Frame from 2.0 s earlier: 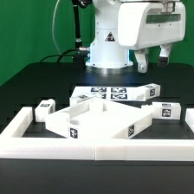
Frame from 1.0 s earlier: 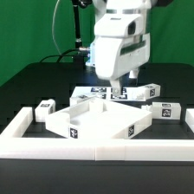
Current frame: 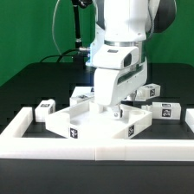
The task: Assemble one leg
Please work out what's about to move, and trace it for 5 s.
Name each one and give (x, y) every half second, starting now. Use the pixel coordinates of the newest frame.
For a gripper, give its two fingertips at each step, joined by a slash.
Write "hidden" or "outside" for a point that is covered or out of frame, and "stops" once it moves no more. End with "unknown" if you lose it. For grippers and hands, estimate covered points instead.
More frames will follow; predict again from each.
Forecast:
white square tabletop: (99, 120) (99, 120) (104, 122) (113, 124) (129, 125) (147, 125) (155, 125) stops
white table leg with tags: (163, 111) (163, 111) (163, 111) (163, 111) (165, 110) (173, 110) (178, 110) stops
gripper: (117, 118)/(128, 109) (122, 114)/(123, 113) (123, 113)/(124, 112) (124, 113)/(124, 112) (139, 114)/(139, 113) (146, 115)/(146, 114) (153, 115)/(152, 114) (151, 108)/(149, 99) (113, 84)/(116, 78) (95, 85)/(102, 79) (71, 89)/(90, 84)

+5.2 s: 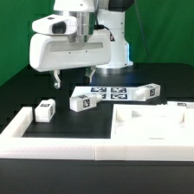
white table leg with tags: (85, 102) (85, 102) (85, 102) (85, 102) (85, 102) (85, 102) (85, 102) (85, 102) (88, 101) (105, 84) (127, 73)
gripper: (60, 88)/(83, 84) (62, 87)/(88, 85) (59, 90)/(85, 91) (63, 90)/(82, 93) (64, 90)/(83, 93) (65, 90)/(83, 95) (68, 93)/(86, 98) (70, 100)/(89, 105) (76, 102)/(85, 104) (92, 83)/(102, 85) (114, 76)/(125, 77)

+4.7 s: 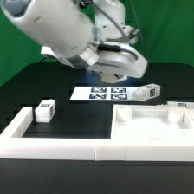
white table leg with tags: (115, 74) (134, 72) (154, 70) (166, 74) (184, 79) (178, 87) (186, 94) (192, 102) (191, 105) (188, 108) (189, 111)
gripper: (107, 73)/(118, 75) (117, 77)/(128, 78) (151, 64)/(165, 64) (158, 69)/(173, 68) (176, 72)/(192, 70) (169, 79)/(185, 78) (178, 86)/outside (181, 95)/outside (184, 95)/outside (180, 99)/outside (182, 105)/outside

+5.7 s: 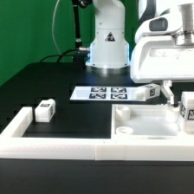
gripper: (182, 106)/outside (171, 93)/outside (170, 95)/outside (171, 101)/outside (181, 101)/outside (180, 100)/outside (185, 100)/outside (180, 99)/outside (176, 100)/outside (173, 103)/outside (177, 104)/outside

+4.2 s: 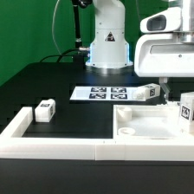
gripper: (174, 101)/outside (173, 104)/outside (183, 103)/outside (184, 104)/outside (188, 102)/outside (180, 102)/outside (175, 103)/outside (180, 106)/outside (187, 106)/outside stops

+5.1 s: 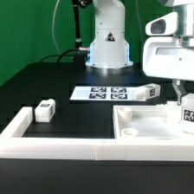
gripper: (187, 105)/outside (180, 104)/outside (176, 105)/outside (179, 105)/outside (178, 106)/outside (186, 105)/outside (185, 105)/outside (187, 104)/outside (182, 103)/outside (176, 105)/outside (177, 108)/outside

